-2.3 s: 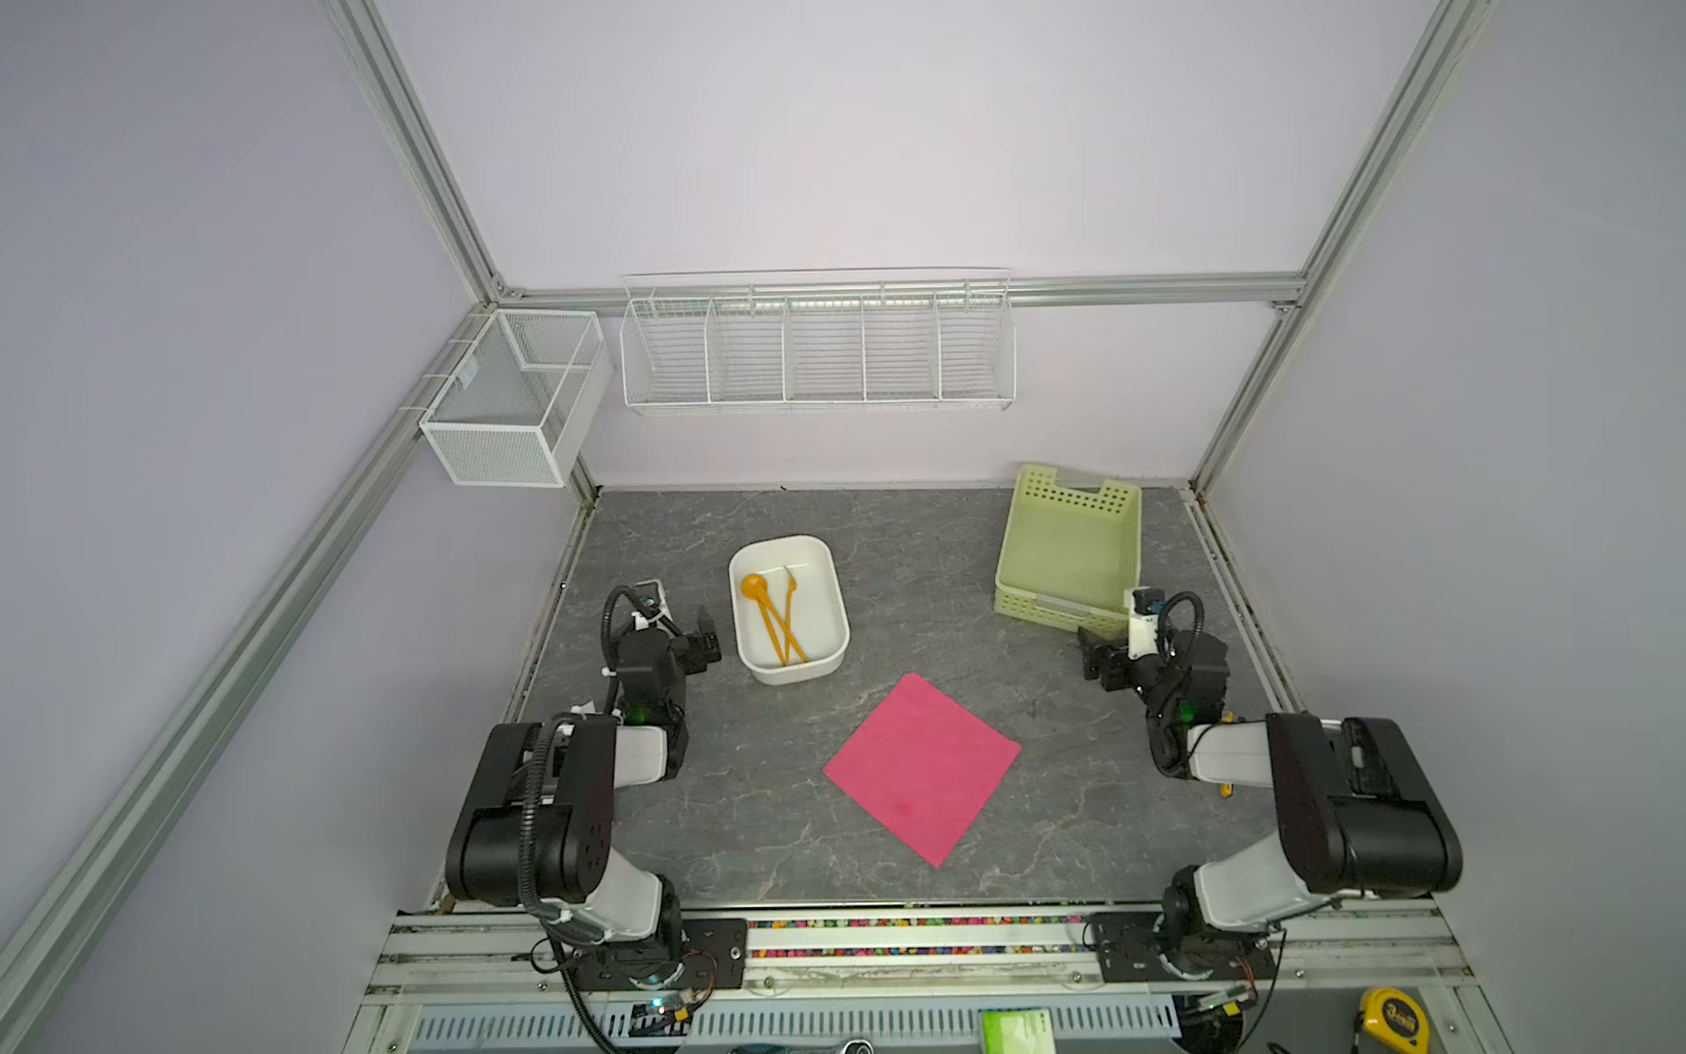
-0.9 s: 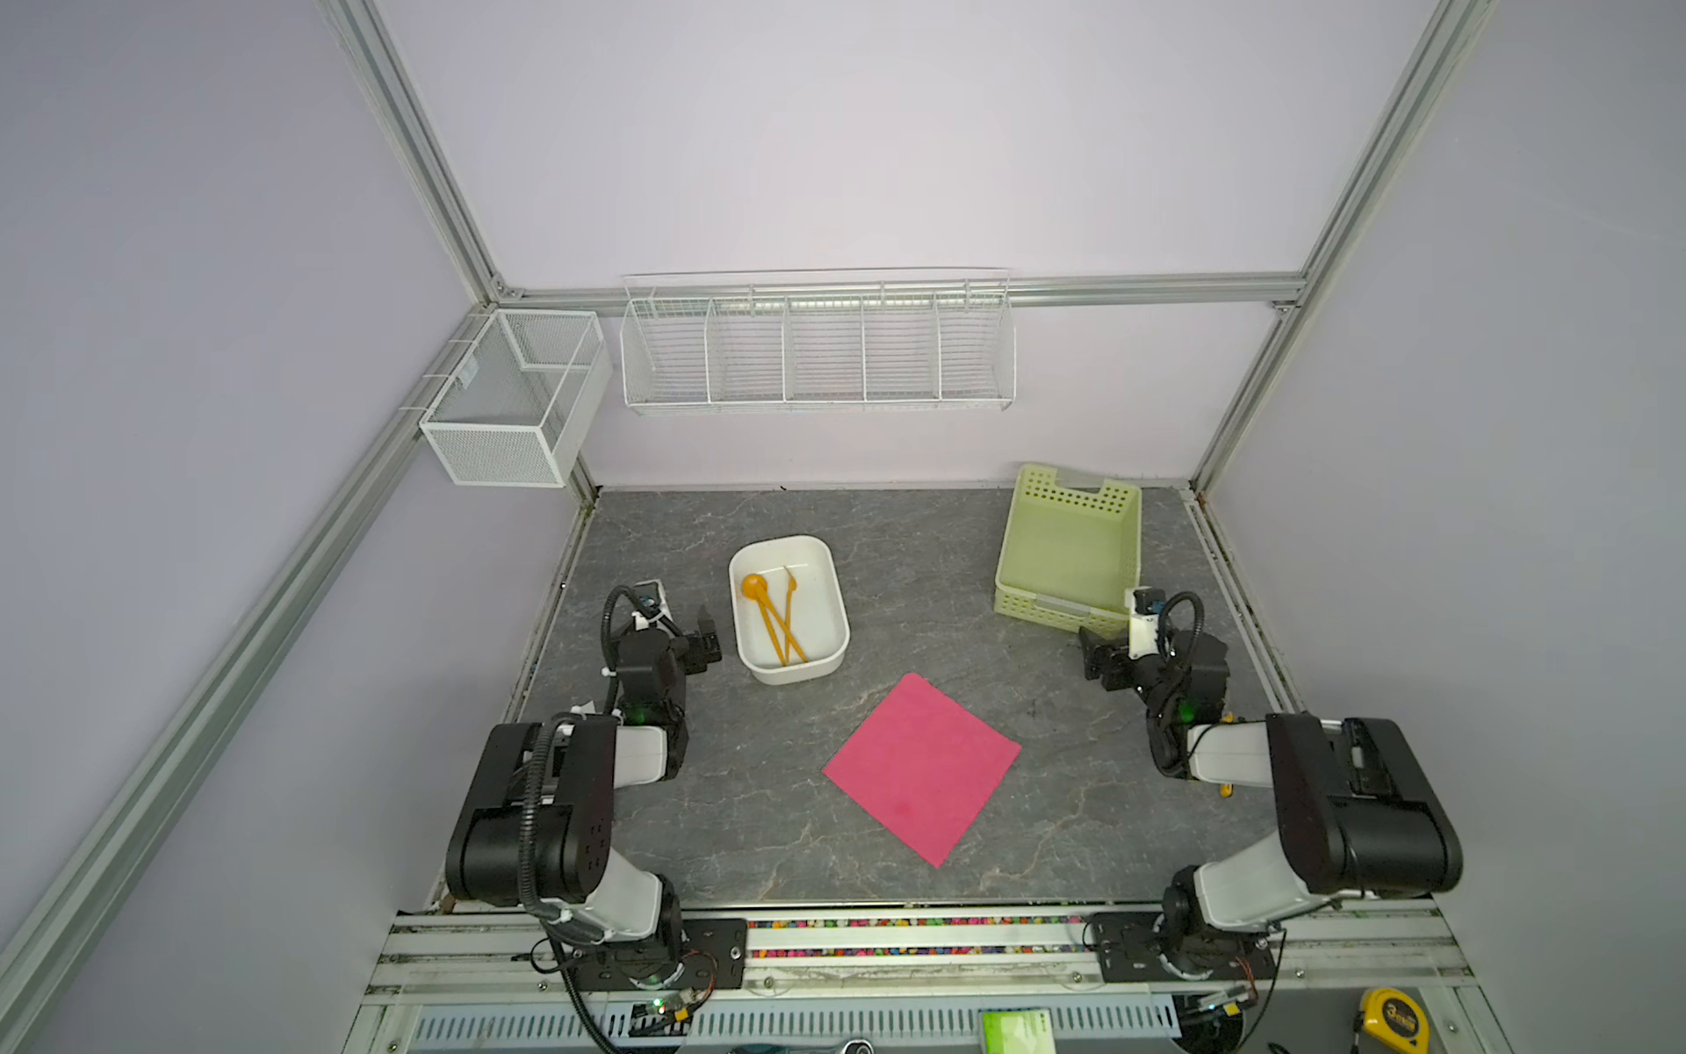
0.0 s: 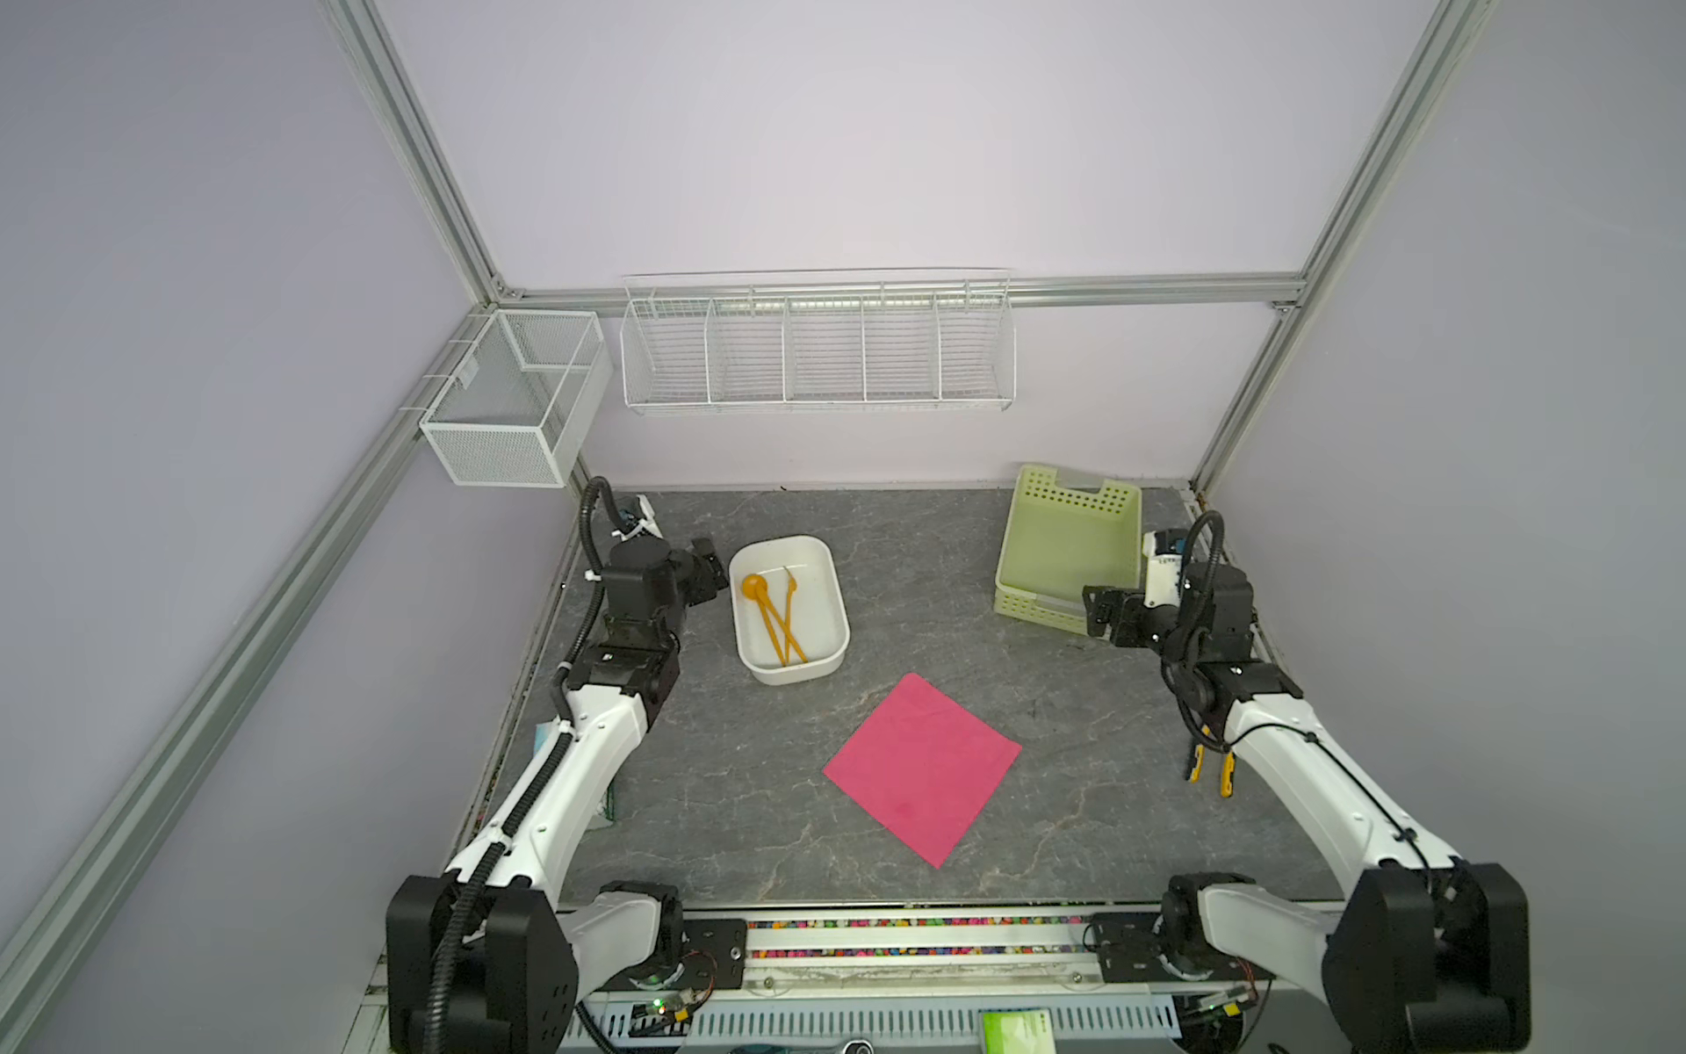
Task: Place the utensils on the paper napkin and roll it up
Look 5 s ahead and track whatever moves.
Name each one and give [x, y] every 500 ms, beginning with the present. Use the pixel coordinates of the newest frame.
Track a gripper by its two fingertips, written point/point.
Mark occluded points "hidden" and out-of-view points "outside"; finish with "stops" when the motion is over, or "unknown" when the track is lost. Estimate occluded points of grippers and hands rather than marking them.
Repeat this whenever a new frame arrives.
left gripper: [727, 580]/[709, 545] [764, 584]/[750, 552] [801, 588]/[790, 559] [792, 598]/[768, 589] [784, 608]/[751, 616] [781, 616]/[752, 624] [778, 618]/[753, 625] [772, 617]/[753, 621] [767, 617]/[753, 619] [764, 595]/[753, 598] [768, 586]/[755, 589]
right gripper: [1088, 627]/[1085, 590] [1027, 605]/[1026, 574] [967, 582]/[967, 559] [948, 587]/[949, 562] [933, 590]/[935, 564] [933, 592]/[935, 566] [933, 597]/[935, 570] [933, 598]/[936, 572] [935, 598]/[938, 572] [944, 591]/[946, 565] [956, 592]/[959, 566]

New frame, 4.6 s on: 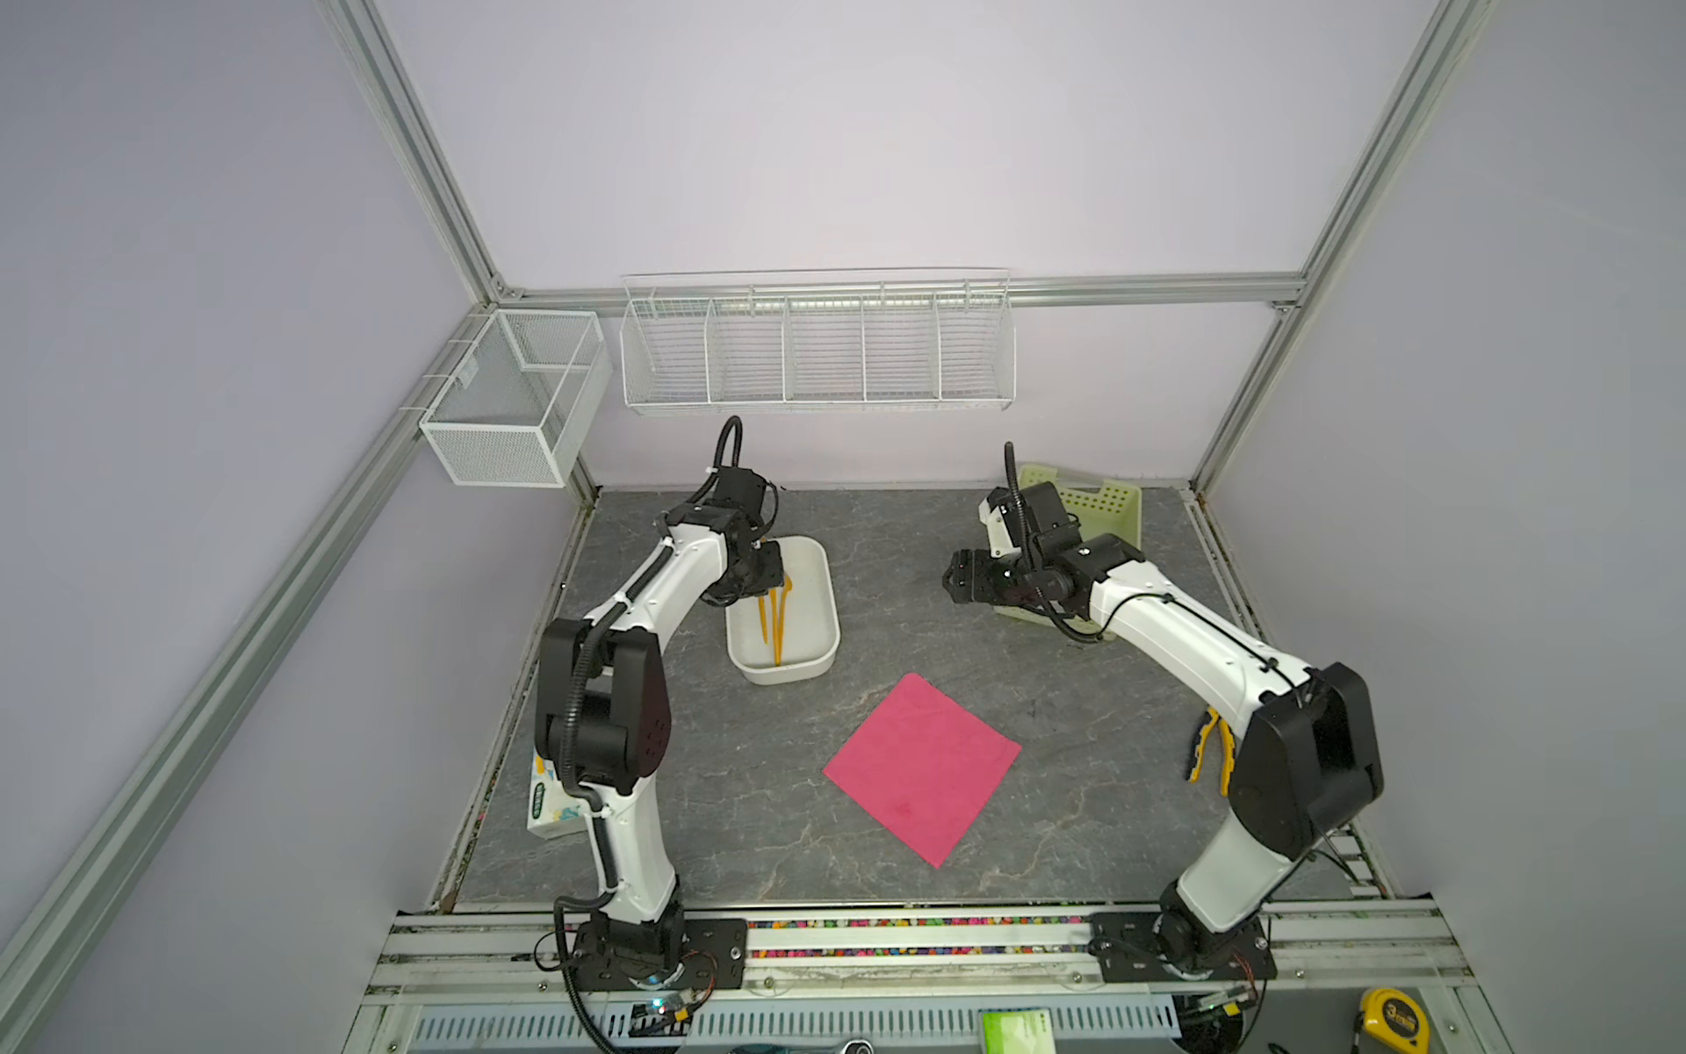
orange spoon: [759, 590] [761, 585] [835, 656] [877, 725] [901, 740] stops
left gripper: [764, 590]/[753, 593] [769, 585]/[756, 588] [843, 651]/[830, 653] [885, 727]/[872, 730] [909, 746]/[893, 746] [908, 749]/[892, 749] [907, 753]/[891, 753] [906, 756]/[890, 756] [907, 755]/[887, 756] [909, 754]/[883, 756] [917, 736]/[890, 739]
right gripper: [946, 590]/[948, 564] [959, 593]/[962, 567] [1012, 606]/[1012, 580] [1049, 638]/[1049, 614] [1059, 640]/[1059, 617] stops

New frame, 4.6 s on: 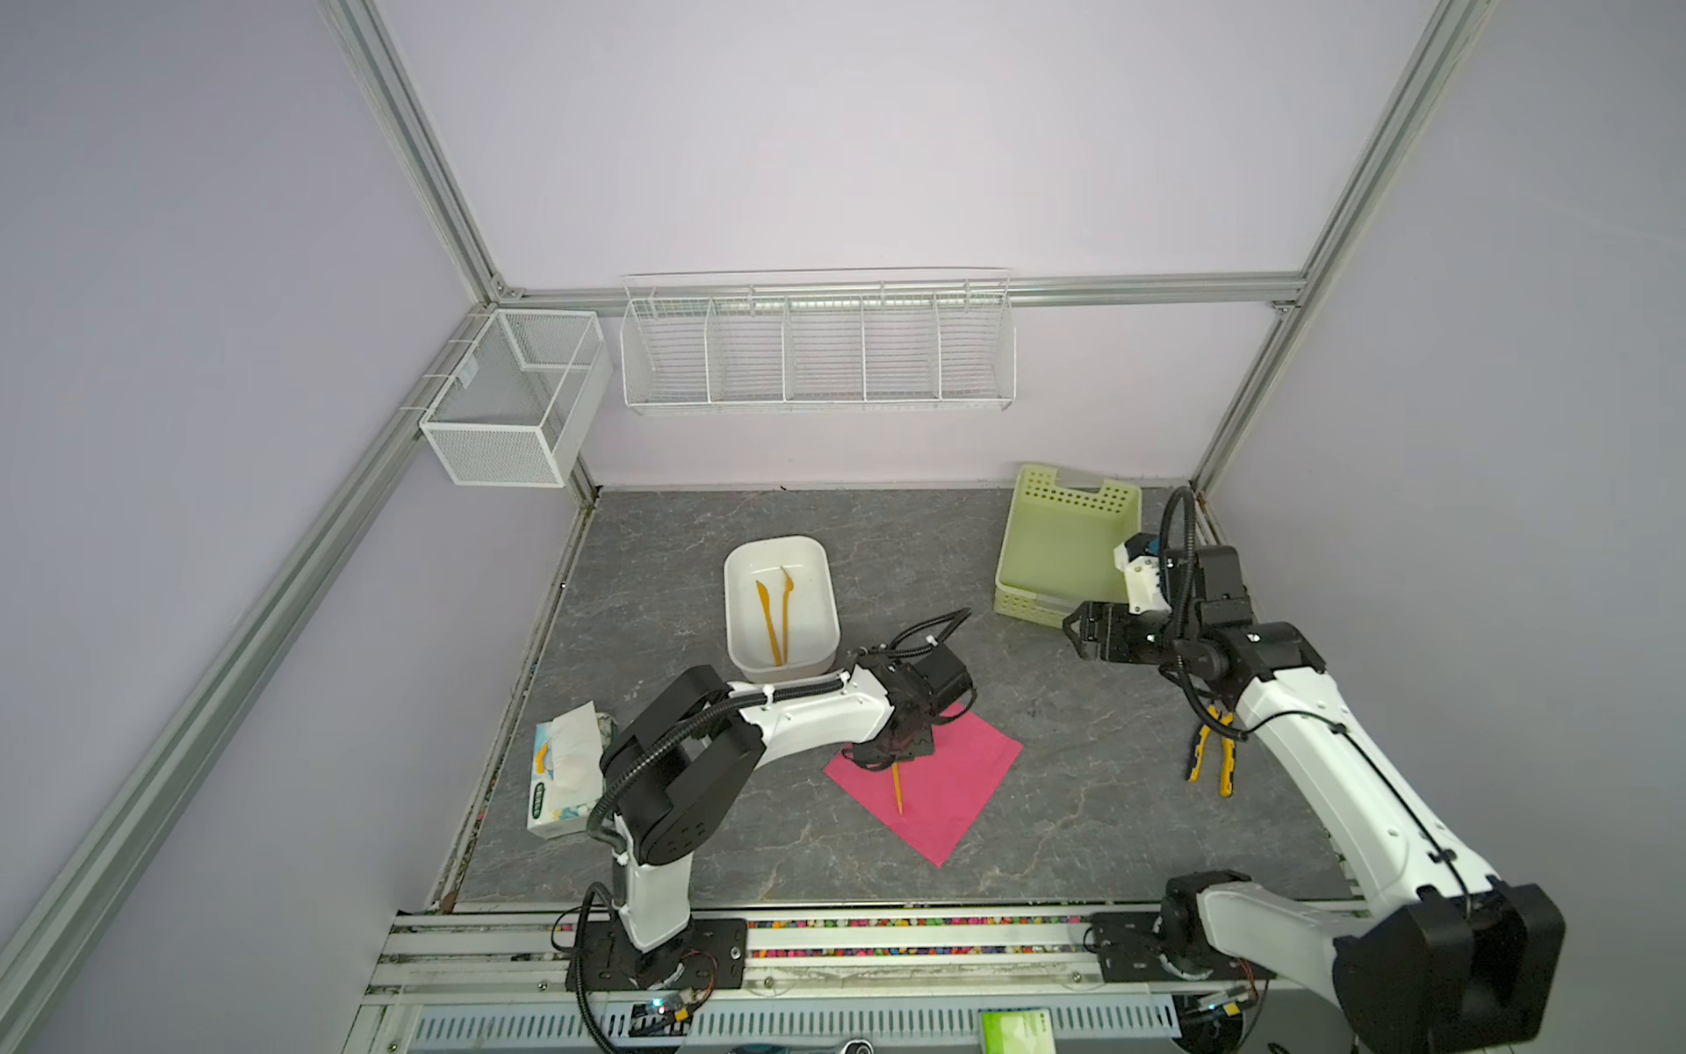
orange fork: [785, 614] [785, 614] [785, 614] [785, 614] [785, 614] [785, 614] [785, 614] [785, 614] [788, 614] [793, 596] [830, 552]
left gripper: [909, 754]/[882, 756] [918, 732]/[892, 735] [928, 710]/[902, 713] [882, 653]/[859, 656] [811, 622]/[788, 624] [798, 617]/[775, 622] [801, 611]/[777, 617] [801, 617]/[777, 619] [796, 617]/[782, 619] [798, 601]/[788, 603] [835, 568]/[828, 560]
right gripper: [1064, 638]/[1067, 614] [1067, 638]/[1068, 614] [1069, 638]/[1069, 614] [1072, 638]/[1072, 614] [1035, 653]/[1035, 630] [1030, 648]/[1030, 624] [1030, 646]/[1030, 622] [1027, 640]/[1027, 617] [1027, 643]/[1027, 619] [1022, 638]/[1022, 614] [976, 622]/[975, 607]

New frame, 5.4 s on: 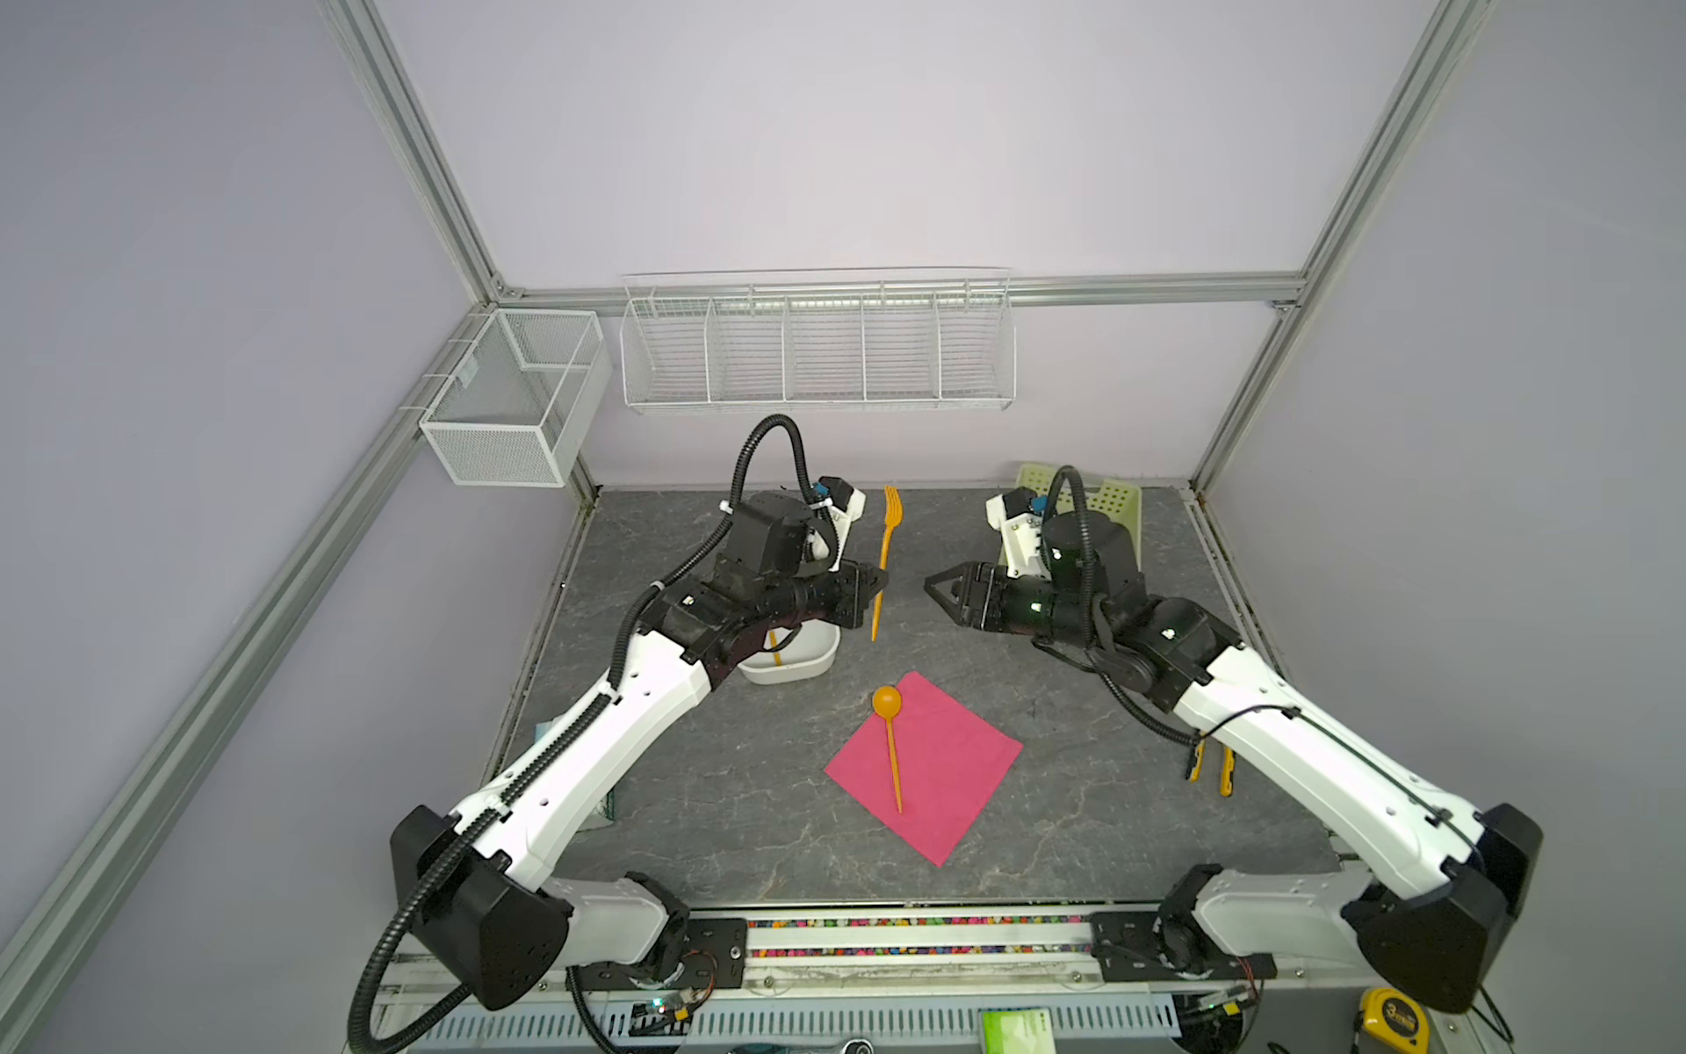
orange fork: [885, 559] [885, 563] [885, 566] [887, 567] [908, 570] [942, 581] [959, 611] [960, 625] stops
left gripper: [885, 585]/[882, 574] [885, 589]/[885, 579] [885, 592]/[885, 582] [887, 595]/[885, 580] [894, 606]/[892, 579] [924, 623]/[912, 595] [947, 658]/[941, 631] [957, 671]/[950, 644] stops
right gripper: [927, 593]/[925, 577] [892, 569]/[889, 553] [881, 560]/[880, 548] [880, 557]/[880, 548] [900, 563]/[900, 553] [933, 577]/[933, 569] [949, 617]/[949, 607] [950, 633]/[950, 622] stops

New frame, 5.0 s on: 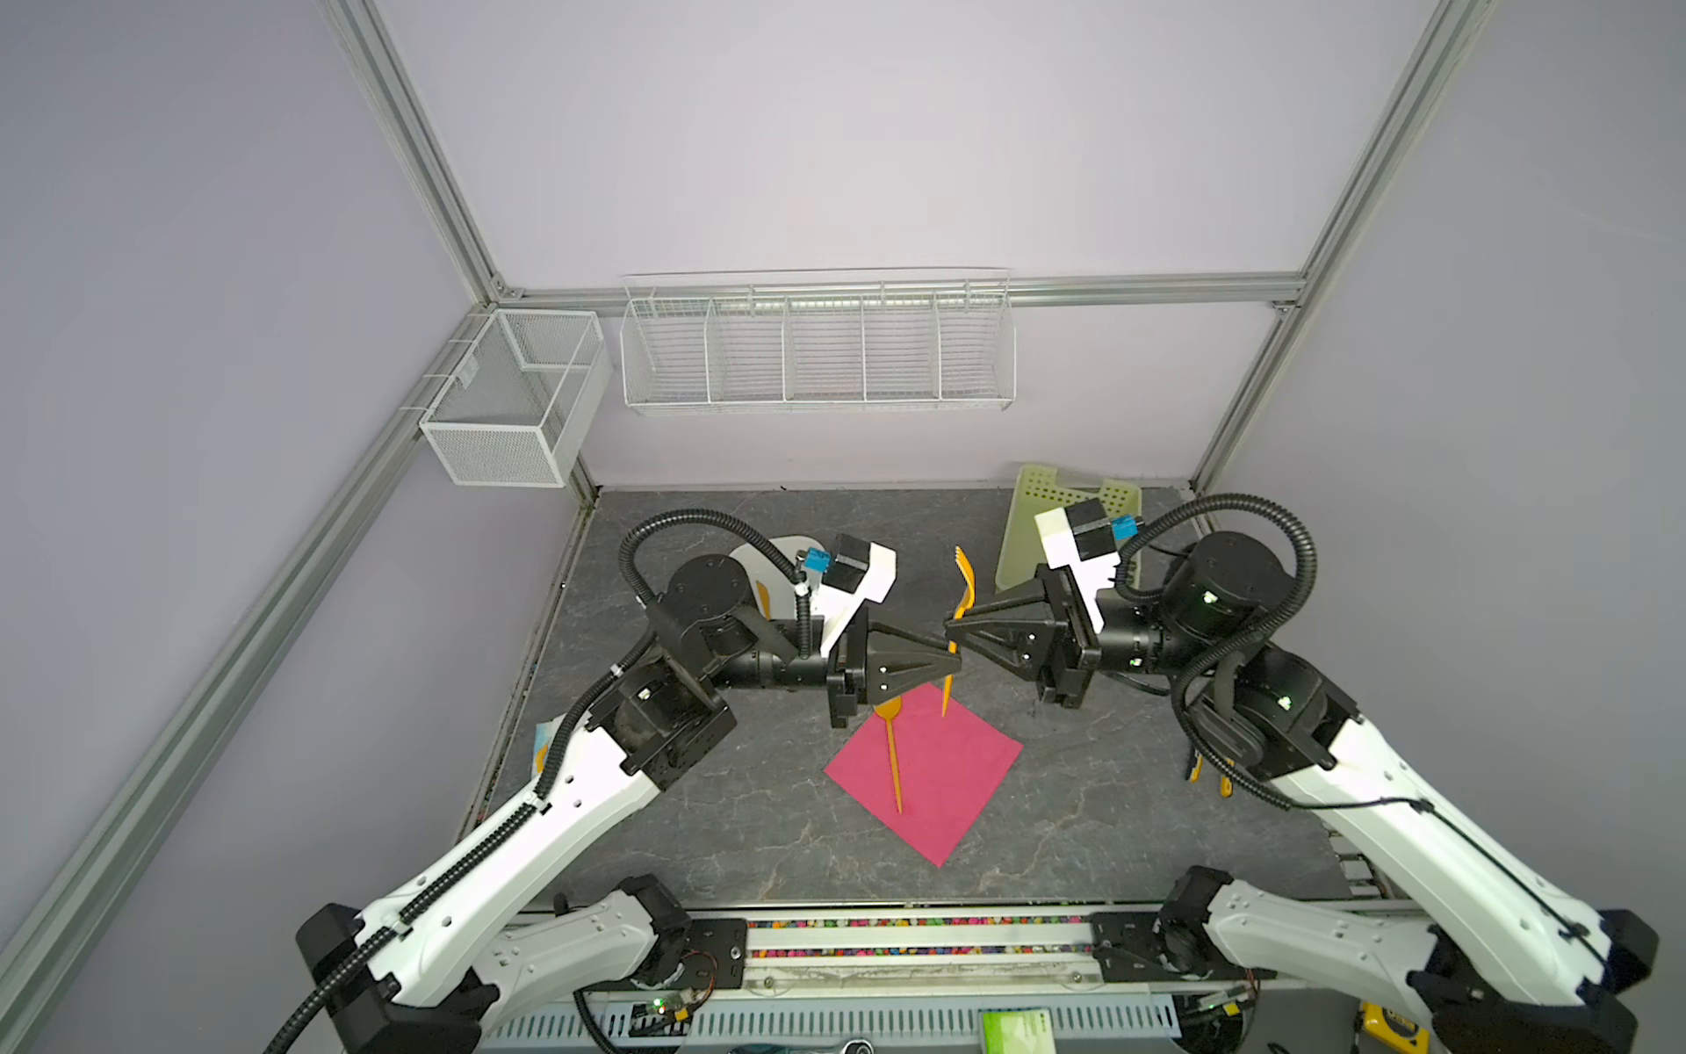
orange fork: [956, 627] [956, 624] [957, 615] [966, 599] [953, 618] [948, 672] [940, 710] [928, 731] [919, 746] stops
left gripper: [959, 664]/[954, 653] [959, 661]/[954, 650] [957, 654]/[954, 644] [966, 630]/[961, 620] [959, 641]/[951, 633] [955, 689]/[942, 686] [949, 722]/[933, 722] [938, 740]/[922, 740] [930, 755]/[914, 755] stops
right gripper: [946, 632]/[946, 624] [948, 636]/[948, 619] [979, 648]/[985, 617] [1035, 604]/[1051, 583] [1075, 607]/[1080, 593] [1082, 615]/[1085, 602] stops

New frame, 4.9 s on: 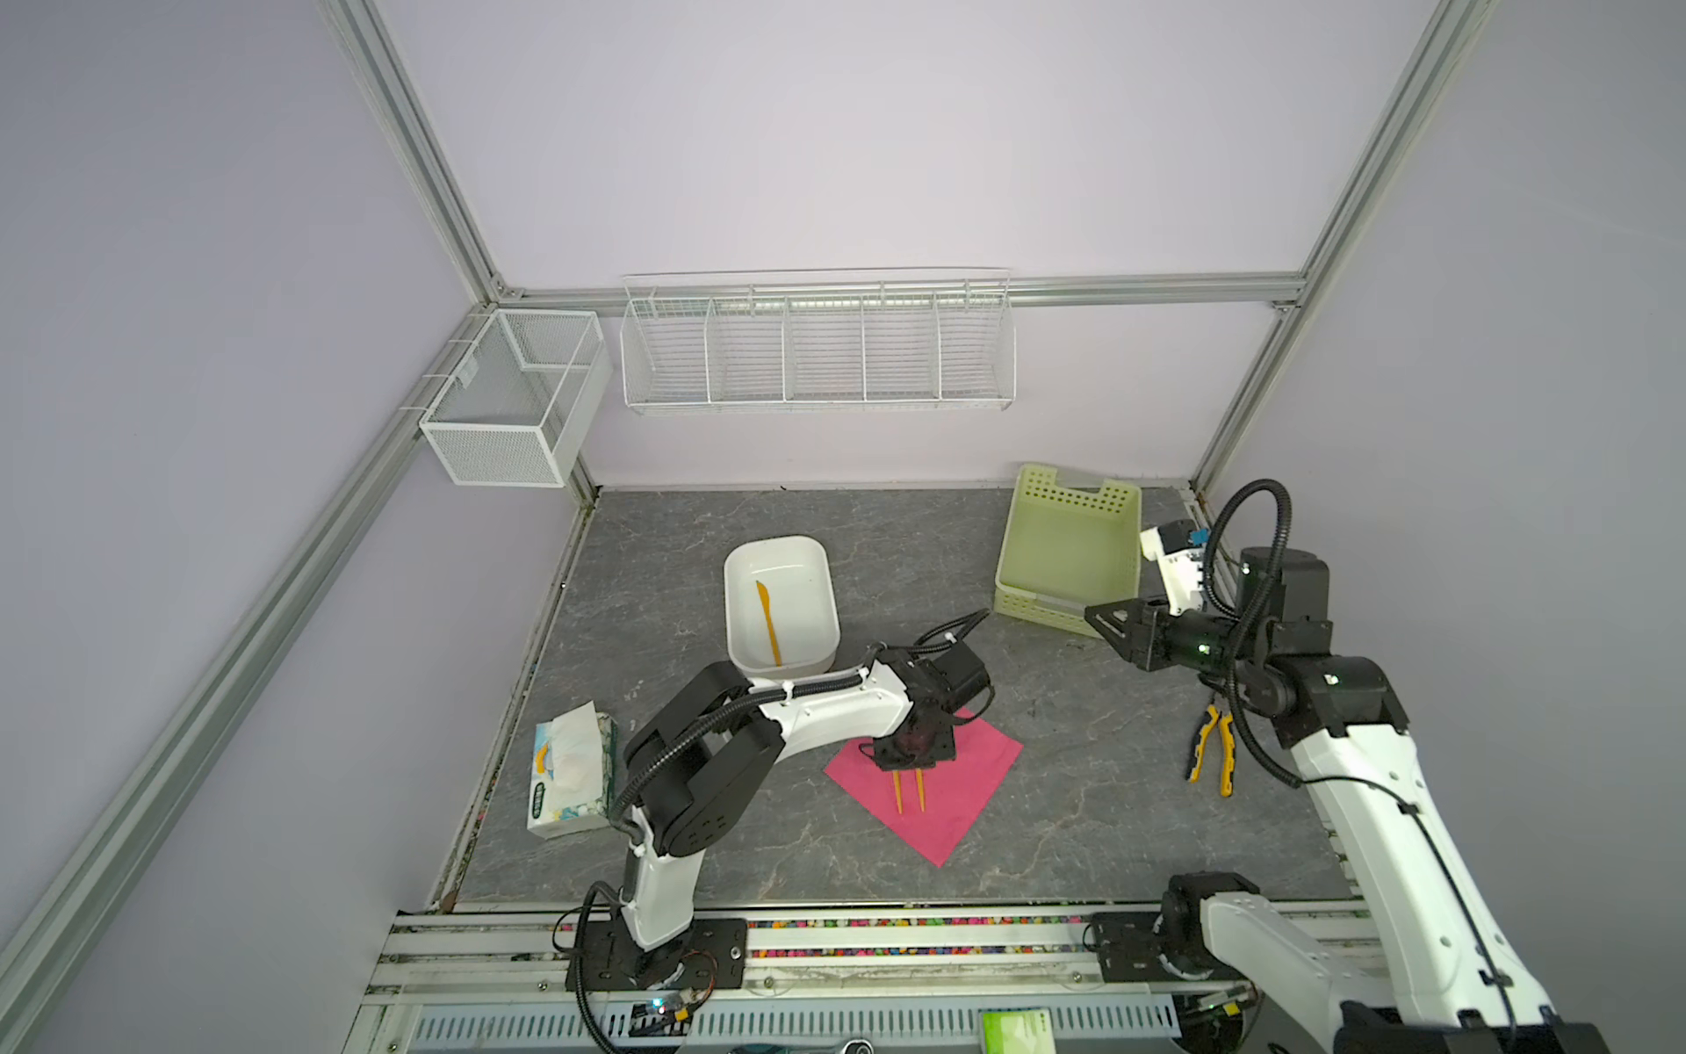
orange knife: [769, 622] [769, 622] [769, 622] [769, 622] hidden [769, 622] [769, 622] [769, 622] [771, 622] [775, 613] [800, 589]
left gripper: [933, 762]/[909, 762] [937, 747]/[912, 747] [942, 733]/[916, 733] [903, 679]/[877, 681] [830, 648]/[804, 650] [793, 646]/[764, 651] [788, 638]/[759, 643] [786, 636]/[760, 641] [784, 635]/[764, 639] [783, 624]/[770, 627] [806, 599]/[796, 597]
right gripper: [1085, 619]/[1088, 606] [1083, 620]/[1086, 607] [1081, 622]/[1083, 608] [1048, 643]/[1051, 630] [1022, 659]/[1024, 643] [1020, 659]/[1022, 643] [1014, 656]/[1017, 643] [1013, 656]/[1015, 643] [1012, 656]/[1014, 643] [1008, 654]/[1011, 641] [991, 640]/[994, 627]

